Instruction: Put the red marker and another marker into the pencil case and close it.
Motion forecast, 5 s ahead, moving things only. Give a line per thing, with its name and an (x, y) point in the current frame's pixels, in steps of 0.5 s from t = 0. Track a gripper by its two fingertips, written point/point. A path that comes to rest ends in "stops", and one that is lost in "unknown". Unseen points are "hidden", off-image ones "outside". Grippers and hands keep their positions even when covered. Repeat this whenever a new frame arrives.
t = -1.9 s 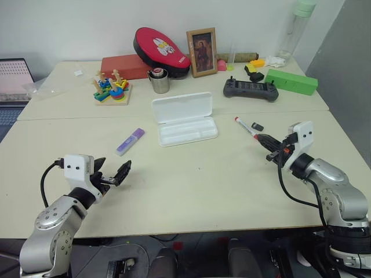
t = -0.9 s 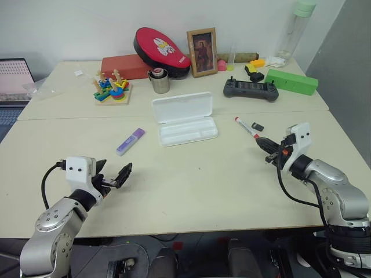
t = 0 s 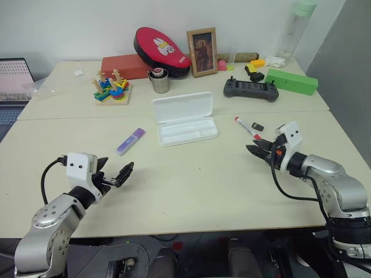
white plastic pencil case: (185, 119) (182, 119) (180, 119) (181, 118) (183, 117) (186, 116) (184, 126) (180, 143) (183, 149) (185, 150) (187, 150)
white marker with red cap: (249, 130) hidden hidden hidden hidden (241, 128) (243, 128) stops
purple highlighter marker: (130, 142) (127, 142) (124, 143) (123, 143) (122, 144) (122, 144) (123, 144) stops
left gripper: (108, 157)/(133, 162) (112, 157)/(137, 165) (116, 157)/(140, 167) (117, 159)/(141, 169) (116, 159)/(140, 169) (115, 160)/(140, 169) (115, 159)/(139, 169) (116, 158)/(141, 168) (117, 157)/(141, 167) (123, 156)/(146, 169) (149, 147)/(166, 173)
right gripper: (246, 146)/(253, 140) (226, 146)/(231, 137) (205, 147)/(210, 133) (200, 145)/(204, 133) (199, 143)/(202, 136) (198, 141)/(199, 138) (199, 150)/(200, 147) (200, 168)/(200, 165) (203, 179)/(203, 167) (209, 181)/(210, 160) (225, 155)/(230, 136)

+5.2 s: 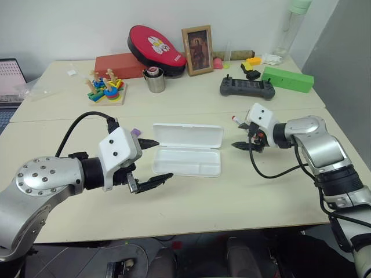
white marker with red cap: (246, 129) (245, 128) (244, 128) (243, 128) (242, 128) (241, 126) (245, 119) (215, 128) (193, 151) stops
left gripper: (159, 144)/(173, 174) (159, 144)/(173, 174) (158, 145)/(172, 174) (157, 145)/(172, 173) (157, 144)/(172, 173) (157, 143)/(172, 171) (157, 139)/(173, 168) (148, 137)/(164, 165) (146, 134)/(162, 161) (145, 133)/(161, 161) (140, 134)/(157, 161)
right gripper: (231, 144)/(238, 127) (236, 138)/(245, 123) (238, 134)/(248, 119) (238, 134)/(248, 120) (238, 135)/(246, 125) (242, 130)/(246, 126) (245, 124)/(249, 120) (223, 136)/(226, 127) (200, 156)/(201, 149) (195, 155)/(197, 147) (194, 154)/(196, 135)

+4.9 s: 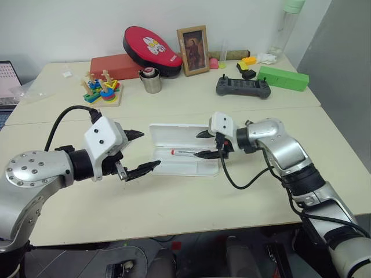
purple highlighter marker: hidden (123, 144) (123, 144) (123, 144) (125, 143) (127, 143) (137, 146) (177, 159) (175, 162) (178, 163) (179, 167)
left gripper: (144, 134)/(161, 162) (131, 134)/(149, 155) (120, 134)/(140, 148) (116, 139)/(135, 147) (120, 140)/(135, 146) (124, 141)/(135, 145) (135, 143)/(143, 149) (177, 154)/(181, 166) (178, 156)/(179, 168) (182, 156)/(182, 169) (185, 151)/(184, 173)
right gripper: (194, 155)/(196, 136) (194, 157)/(196, 138) (194, 161)/(196, 141) (195, 163)/(197, 143) (196, 164)/(198, 144) (196, 165)/(198, 145) (198, 166)/(201, 146) (199, 165)/(203, 145) (204, 165)/(207, 145) (205, 164)/(209, 145) (207, 162)/(211, 143)

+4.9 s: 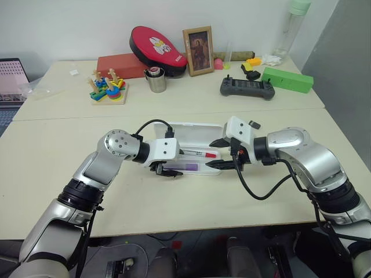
small black eraser: (254, 125) hidden (254, 125) (254, 125) (252, 124) (248, 124) (243, 129) (227, 154) (207, 164) (206, 166) (205, 166)
left gripper: (184, 153)/(183, 174) (190, 139)/(189, 168) (200, 116)/(202, 149) (195, 103)/(201, 134) (191, 100)/(197, 131) (190, 101)/(196, 131) (184, 101)/(192, 130) (167, 97)/(180, 125) (163, 95)/(176, 122) (160, 94)/(175, 121) (153, 87)/(170, 113)
right gripper: (205, 164)/(209, 145) (214, 156)/(219, 138) (233, 142)/(241, 126) (246, 129)/(253, 118) (246, 128)/(253, 118) (243, 127)/(249, 120) (239, 130)/(243, 127) (224, 156)/(226, 151) (204, 166)/(206, 160) (207, 164)/(212, 151) (220, 158)/(226, 138)

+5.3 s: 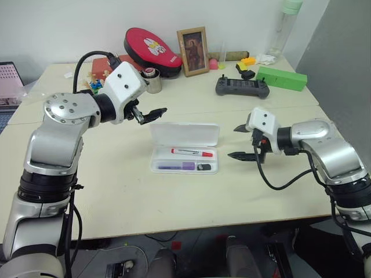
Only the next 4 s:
white plastic pencil case: (185, 148) (185, 148) (182, 148) (181, 152) (181, 157) (181, 159) (182, 159) (186, 158) (188, 158)
left gripper: (149, 83)/(167, 108) (142, 88)/(159, 114) (139, 125)/(151, 151) (137, 131)/(150, 156) (139, 134)/(153, 158) (142, 139)/(155, 163) (132, 134)/(150, 154) (110, 148)/(134, 158) (97, 159)/(123, 163)
right gripper: (227, 155)/(234, 130) (231, 123)/(233, 117) (217, 112)/(218, 109) (201, 124)/(202, 121) (192, 146)/(193, 143) (188, 155)/(188, 153) (191, 150)/(192, 148) (220, 142)/(221, 139) (250, 149)/(251, 147)

